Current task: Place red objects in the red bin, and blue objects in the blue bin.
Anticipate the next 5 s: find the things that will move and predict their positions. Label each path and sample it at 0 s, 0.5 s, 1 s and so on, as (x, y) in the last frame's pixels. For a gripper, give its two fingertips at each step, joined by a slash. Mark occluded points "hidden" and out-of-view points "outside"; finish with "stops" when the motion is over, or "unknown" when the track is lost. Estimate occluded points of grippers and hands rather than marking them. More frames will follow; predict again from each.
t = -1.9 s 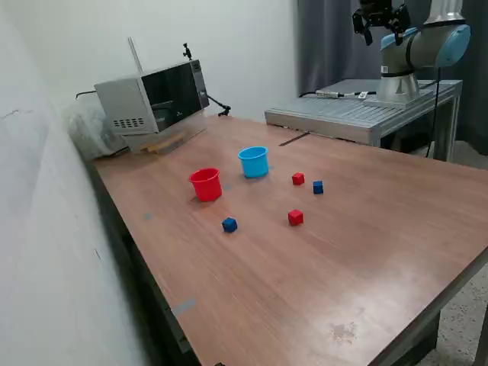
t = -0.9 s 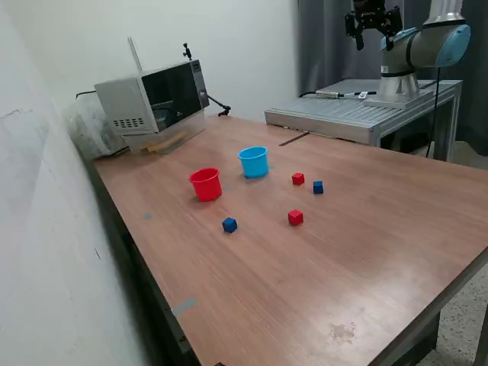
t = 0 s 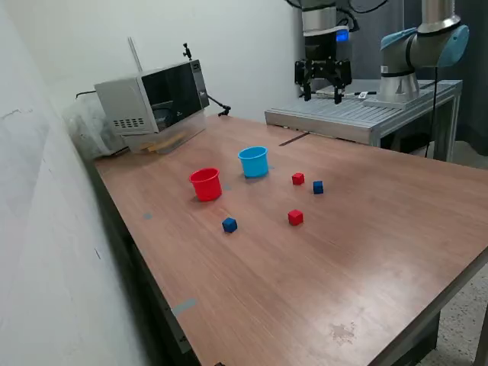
red cube: (298, 178) (298, 178) (298, 178) (298, 178) (298, 178) (294, 178) (275, 158) (239, 132) (216, 141) (206, 154) (204, 167)
gripper: (310, 101)/(338, 103) (290, 138)/(314, 143) (291, 155)/(315, 160) (288, 166)/(311, 173) (289, 174)/(312, 180) (295, 180)/(295, 180) (276, 160)/(276, 160) (238, 134)/(238, 134) (210, 137)/(210, 137) (201, 159)/(201, 159) (202, 169)/(202, 169)

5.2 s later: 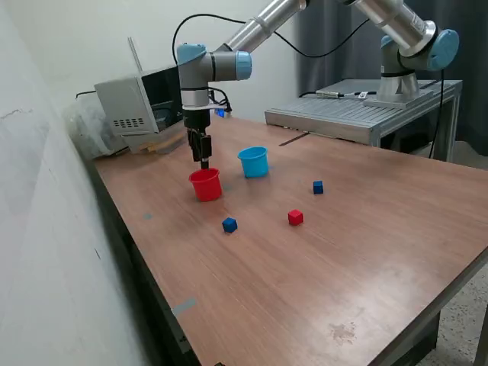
blue cube: (318, 187) (318, 187) (318, 187) (318, 187) (318, 187) (318, 187) (318, 187) (318, 187) (315, 188) (304, 173) (273, 137)
gripper: (199, 163)/(204, 168) (208, 132)/(219, 138) (252, 122)/(267, 126) (297, 135)/(320, 138) (302, 150)/(332, 148) (304, 171)/(336, 167) (308, 187)/(339, 183) (303, 190)/(334, 186) (316, 191)/(316, 191) (309, 178)/(309, 178) (275, 140)/(275, 140)

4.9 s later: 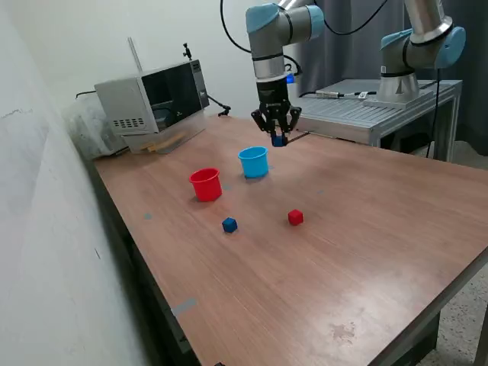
blue cube: (278, 141) (254, 123) (255, 131) hidden hidden hidden hidden hidden hidden hidden hidden
gripper: (283, 146)/(283, 146) (257, 127)/(257, 127) (257, 135)/(257, 135) (244, 134)/(265, 135) (249, 128)/(271, 130) (266, 126)/(289, 127) (288, 158)/(315, 161) (285, 197)/(312, 204) (286, 207)/(312, 215) stops

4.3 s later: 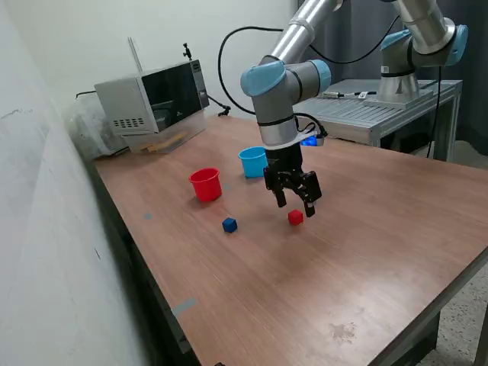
red cube: (295, 217) (294, 217) (292, 216) (286, 211) (259, 188) (231, 165) (208, 148) (204, 155) hidden hidden hidden
gripper: (285, 207)/(312, 216) (286, 208)/(312, 217) (286, 211)/(311, 220) (292, 217)/(292, 217) (270, 190)/(270, 190) (226, 154)/(226, 154) (208, 149)/(208, 149) (203, 158)/(203, 158) (199, 152)/(203, 160) (207, 154)/(215, 161) (213, 162)/(229, 166)

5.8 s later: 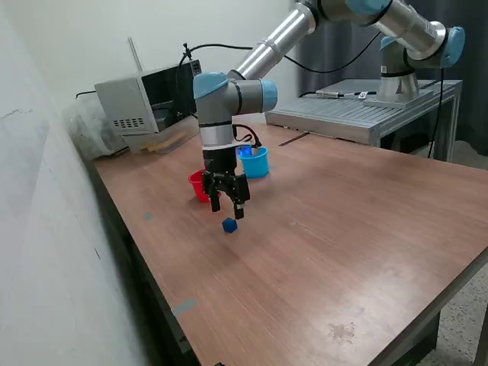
blue cube: (230, 225) (227, 223) (224, 220) (224, 209) (236, 163) (248, 147) hidden hidden hidden hidden hidden
gripper: (218, 212)/(240, 219) (220, 222)/(242, 229) (228, 229)/(228, 229) (219, 213)/(219, 213) (238, 166)/(238, 166) (252, 148)/(252, 148) (252, 143)/(252, 143) (252, 142)/(252, 142) (245, 135)/(259, 143) (258, 114)/(273, 117) (311, 70)/(332, 68)

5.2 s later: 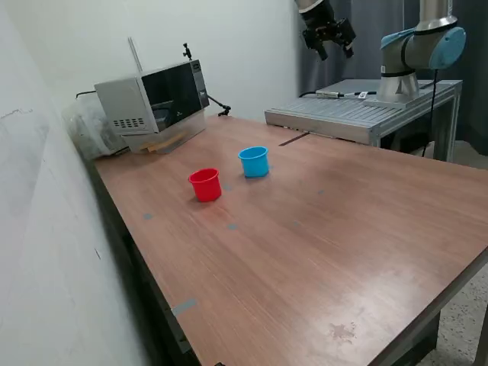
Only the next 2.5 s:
gripper: (327, 59)/(351, 56) (350, 31)/(377, 26) stops

